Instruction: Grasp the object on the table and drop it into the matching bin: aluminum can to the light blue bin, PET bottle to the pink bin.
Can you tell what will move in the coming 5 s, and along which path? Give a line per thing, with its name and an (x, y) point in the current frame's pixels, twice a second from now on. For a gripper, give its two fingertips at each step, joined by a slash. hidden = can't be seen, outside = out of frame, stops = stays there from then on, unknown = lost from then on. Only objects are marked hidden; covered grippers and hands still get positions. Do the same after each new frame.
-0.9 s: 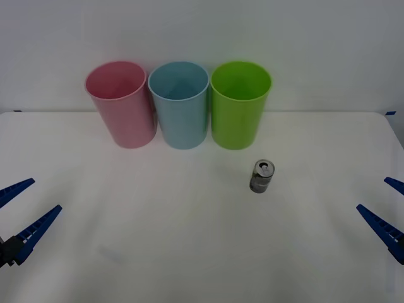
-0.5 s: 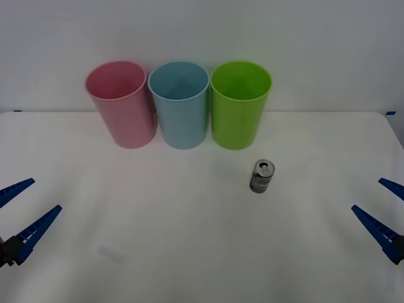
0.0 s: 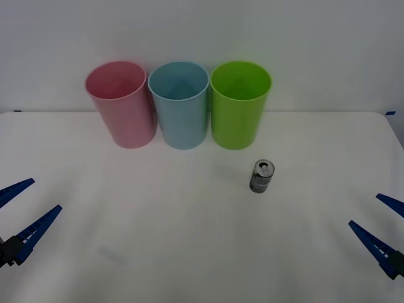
aluminum can: (262, 176) (262, 176) (262, 176) (262, 176) (262, 176) (262, 176) (262, 176) (259, 176) (257, 175) (263, 163) (276, 137)
robot's right gripper: (356, 220)/(380, 195) (325, 224)/(351, 198) (295, 213)/(320, 191) (275, 200)/(302, 180) (263, 194)/(290, 175) (249, 186)/(276, 168) (240, 180)/(267, 163) (240, 176)/(261, 164) (249, 170)/(251, 169) (252, 163)/(254, 162) (271, 141)/(273, 140)

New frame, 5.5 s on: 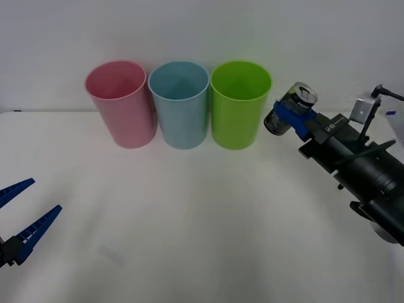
aluminum can: (290, 109) (250, 70) (200, 46) (175, 43) (175, 45) (179, 105) hidden hidden hidden hidden hidden
robot's right gripper: (279, 99)/(281, 98) (238, 60)/(240, 59) (190, 37)/(192, 37) (166, 34)/(168, 34) (166, 36)/(169, 35) (155, 37)/(185, 33) (160, 45)/(195, 36) (188, 83)/(221, 65) (231, 129)/(260, 105) (271, 165)/(298, 138) (307, 194)/(333, 166)

